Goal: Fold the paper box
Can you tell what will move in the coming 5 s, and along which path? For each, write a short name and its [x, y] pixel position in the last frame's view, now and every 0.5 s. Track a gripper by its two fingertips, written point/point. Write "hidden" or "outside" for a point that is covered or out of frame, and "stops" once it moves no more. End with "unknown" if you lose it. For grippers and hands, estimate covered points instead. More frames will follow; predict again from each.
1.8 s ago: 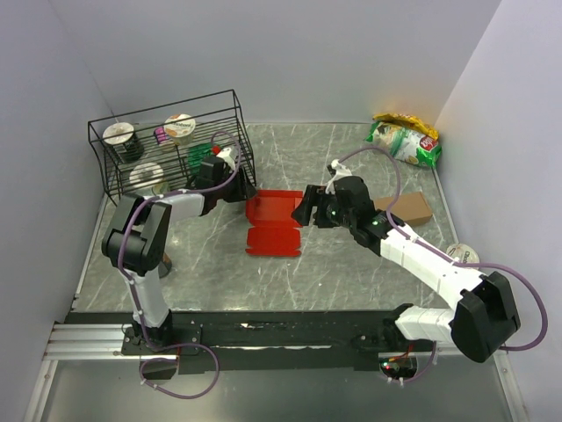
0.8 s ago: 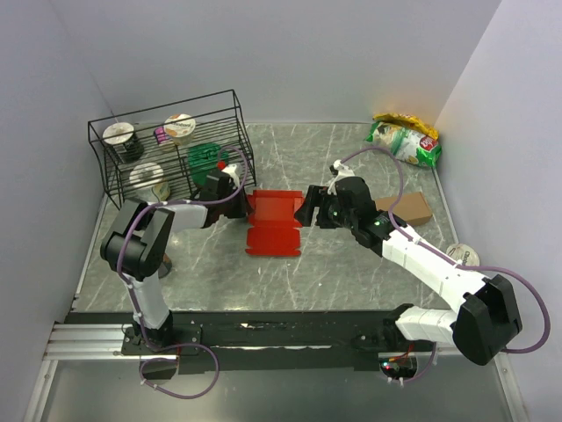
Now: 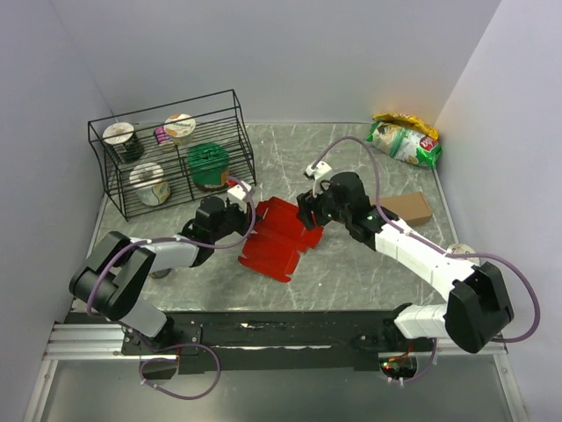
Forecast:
robot's left gripper: [262, 216]/[262, 216] [264, 215]/[264, 215] [263, 215]/[263, 215] [264, 208]/[267, 210] [249, 202]/[265, 208] [261, 214]/[272, 216] [271, 195]/[281, 196] [258, 185]/[272, 183] [264, 189]/[275, 187] [276, 204]/[283, 203] [278, 207]/[285, 203]
robot's right gripper: [297, 215]/[312, 204] [297, 215]/[307, 205] [302, 213]/[304, 210] [302, 217]/[302, 217] [308, 215]/[308, 215] stops

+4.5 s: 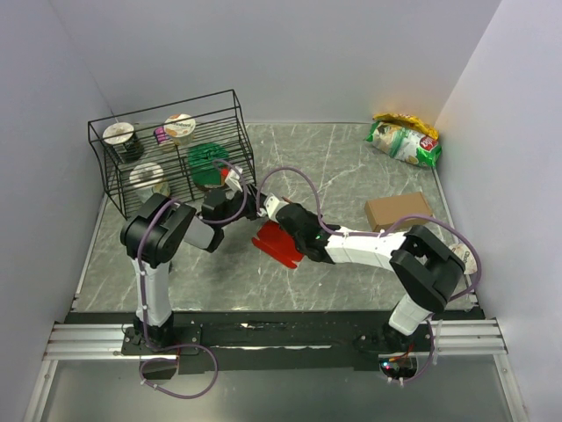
red paper box: [286, 232] [288, 232] [289, 231] [286, 231] [285, 233] [287, 235] [288, 236] [289, 238] [291, 239] [291, 242] [290, 244]
robot's right gripper: [309, 212]/[309, 212] [310, 213]/[310, 213] [309, 213]/[309, 213] [308, 216]/[309, 215] [303, 224]/[310, 215] [301, 216]/[322, 204] [294, 219]/[309, 217] [295, 222]/[306, 221] [301, 220]/[307, 219] [304, 228]/[309, 225] [307, 221]/[307, 221]

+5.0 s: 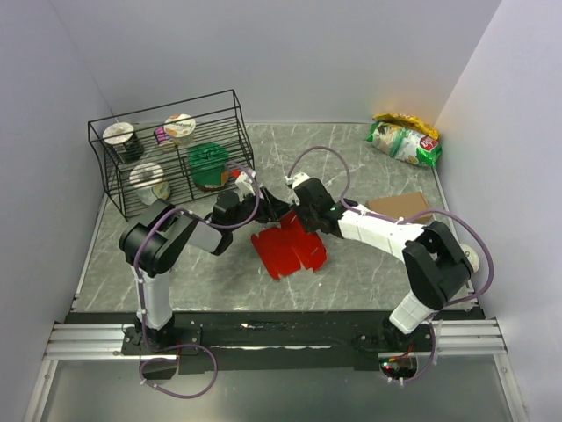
red paper box: [290, 244] [294, 238] [294, 238] [294, 238] [295, 238] [296, 237] [296, 237] [297, 239] [299, 241] [304, 248] [295, 248]
robot's left gripper: [282, 207]/[293, 207] [276, 206]/[287, 205] [282, 200]/[293, 198] [290, 205]/[295, 205] [291, 204]/[295, 204] [292, 204]/[296, 204] [292, 205]/[295, 205] [291, 206]/[294, 206] [291, 210]/[294, 210] [291, 215]/[295, 215] [291, 214]/[294, 214]
robot's right gripper: [307, 221]/[307, 221] [305, 213]/[305, 213] [303, 213]/[303, 213] [304, 213]/[304, 213] [294, 224]/[308, 211] [299, 216]/[316, 207] [302, 219]/[313, 215] [303, 223]/[314, 219] [305, 225]/[312, 224] [313, 224]/[320, 221] [313, 223]/[313, 223]

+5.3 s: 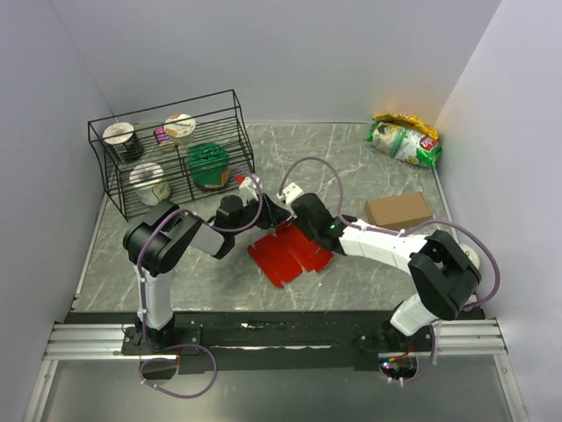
red paper box: [291, 249] [286, 246] [284, 244] [280, 247] stops
robot's left gripper: [287, 214]/[293, 214] [268, 206]/[278, 204] [250, 199]/[262, 198] [260, 215]/[266, 218] [265, 223]/[269, 226] [257, 222]/[264, 225] [254, 215]/[264, 222] [264, 209]/[271, 215] [272, 217]/[273, 218] [267, 218]/[267, 218] [265, 219]/[265, 219]
robot's right gripper: [310, 223]/[310, 223] [305, 218]/[305, 218] [297, 215]/[297, 215] [293, 217]/[293, 217] [292, 218]/[292, 218] [294, 219]/[294, 219] [289, 220]/[289, 220] [286, 219]/[286, 219] [286, 219]/[286, 219] [287, 231]/[302, 212] [306, 218]/[323, 208]

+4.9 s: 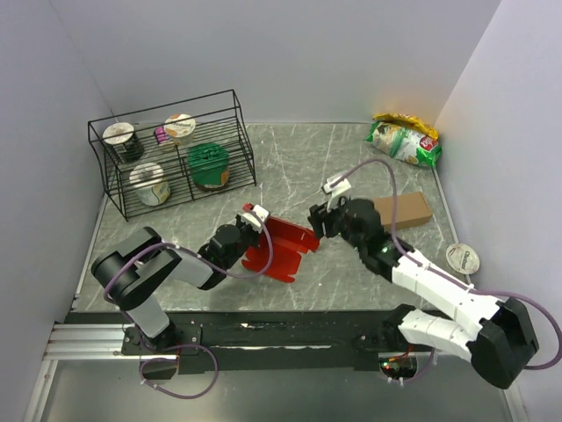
robot's left gripper: [265, 218]/[265, 218] [271, 222]/[271, 222] [272, 222]/[272, 222] [269, 225]/[269, 225] [266, 227]/[266, 227] [264, 224]/[266, 225] [260, 213]/[273, 220] [248, 204]/[267, 208] [239, 206]/[256, 206] [251, 216]/[262, 219] [258, 221]/[265, 225]
robot's right gripper: [307, 218]/[325, 207] [293, 228]/[304, 218] [287, 233]/[293, 225] [285, 234]/[289, 229] [281, 235]/[285, 230] [280, 233]/[285, 228] [287, 232]/[289, 230] [286, 228]/[288, 226] [290, 224]/[291, 222] stops

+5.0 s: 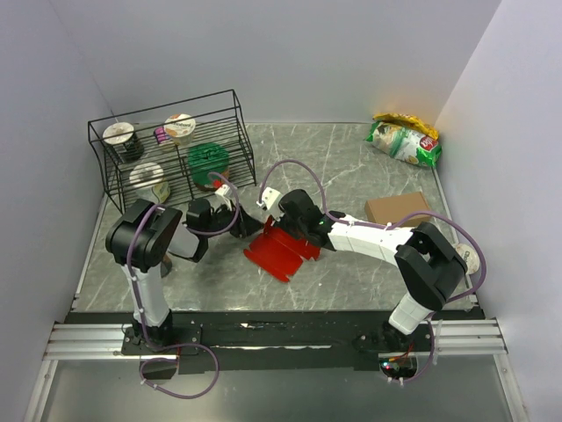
robot's left gripper: [258, 222]/[265, 225] [263, 222]/[269, 226] [265, 219]/[272, 224] [268, 217]/[275, 223] [273, 218]/[279, 223] [277, 214]/[284, 221] [279, 213]/[282, 216] [278, 212]/[281, 215] [279, 219]/[280, 221] [274, 223]/[275, 224] [272, 224]/[274, 225]
robot's right gripper: [290, 224]/[290, 223] [290, 223]/[291, 223] [291, 223]/[292, 222] [292, 222]/[292, 222] [292, 222]/[292, 221] [292, 220]/[292, 220] [292, 220]/[293, 220] [292, 224]/[295, 221] [295, 230]/[312, 216] [303, 211]/[323, 210] [288, 217]/[302, 221]

